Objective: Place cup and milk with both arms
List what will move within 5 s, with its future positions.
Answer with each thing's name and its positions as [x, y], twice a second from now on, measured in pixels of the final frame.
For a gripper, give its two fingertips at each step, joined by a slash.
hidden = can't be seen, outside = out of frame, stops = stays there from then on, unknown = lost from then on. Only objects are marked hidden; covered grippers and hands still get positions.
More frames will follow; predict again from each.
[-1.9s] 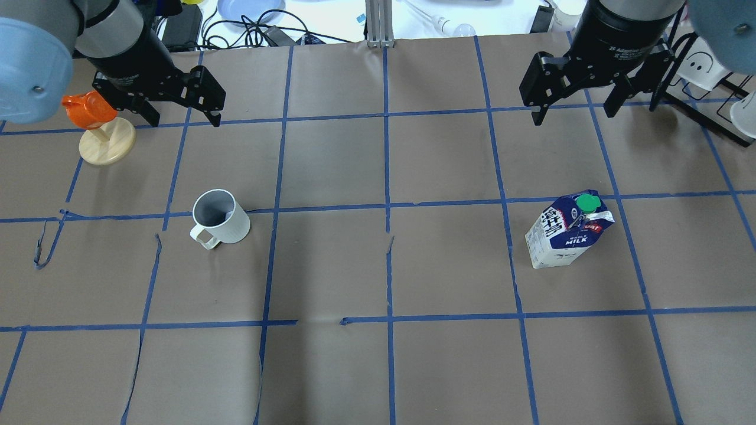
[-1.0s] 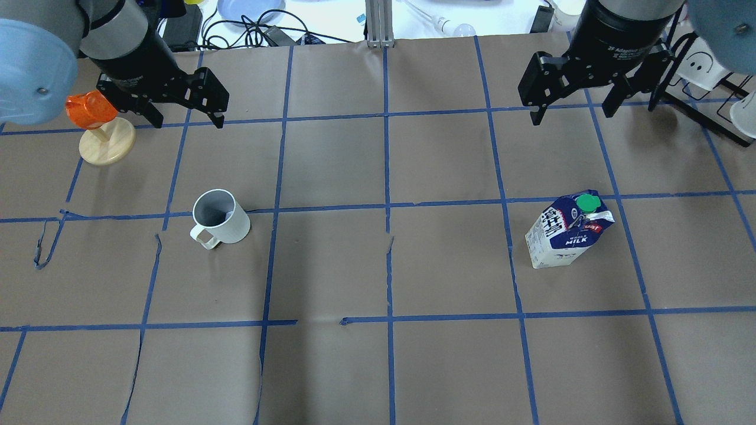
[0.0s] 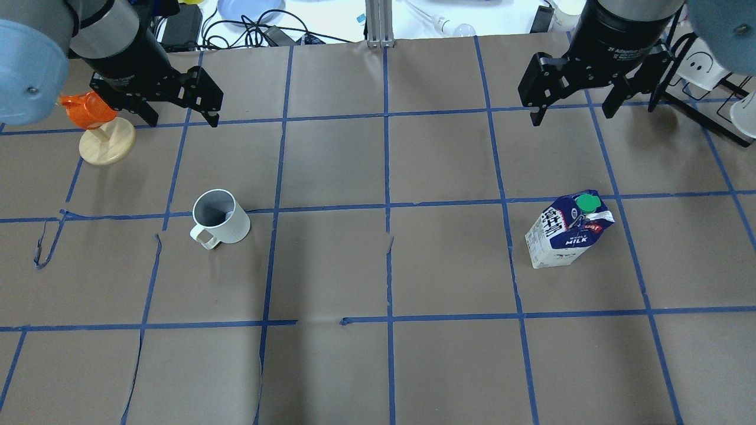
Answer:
white mug: [221, 218] [221, 218] [221, 218] [221, 218] [221, 218] [221, 218] [221, 218] [221, 218] [258, 187] [311, 197] [365, 207]
robot's left gripper: [157, 121]/[213, 121] [157, 121]/[212, 122] [158, 121]/[213, 122] [136, 136]/[189, 137] [126, 176]/[172, 174] [160, 192]/[201, 188] [181, 213]/[219, 210] [200, 214]/[211, 213] [239, 179]/[240, 178] [312, 165]/[314, 164] [353, 199]/[355, 199]

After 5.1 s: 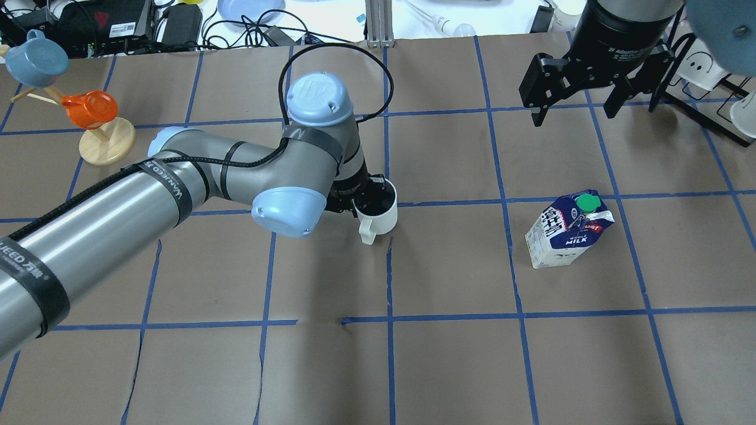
white mug: [376, 209] [375, 219] [375, 228] stops
blue and white milk carton: [568, 229] [568, 229] [568, 229] [568, 229] [568, 229] [568, 229] [569, 231] [572, 228] [531, 199] [448, 201] [432, 212]
robot's left gripper: [354, 207]/[356, 207] [355, 228]/[357, 228] [336, 205]/[365, 195] [253, 148]/[304, 139] [167, 114]/[224, 109] [158, 113]/[216, 109] [152, 116]/[212, 113] stops
robot's right gripper: [539, 120]/[606, 112] [536, 119]/[603, 112] [539, 119]/[605, 112] [558, 143]/[620, 133] [576, 178]/[629, 166] [562, 200]/[611, 190] [566, 213]/[600, 206] [572, 208]/[592, 204] [533, 162]/[553, 161] [442, 180]/[461, 181] [424, 197]/[442, 198]

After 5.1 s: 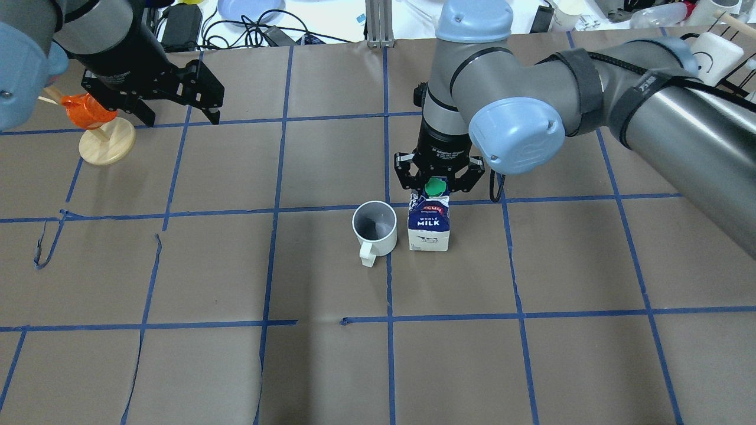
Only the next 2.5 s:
robot's right gripper: [423, 197]/[442, 198] [418, 193]/[445, 194] [425, 143]/[480, 145] [485, 105]/[552, 107] [526, 92]/[596, 90] [530, 93]/[600, 89]

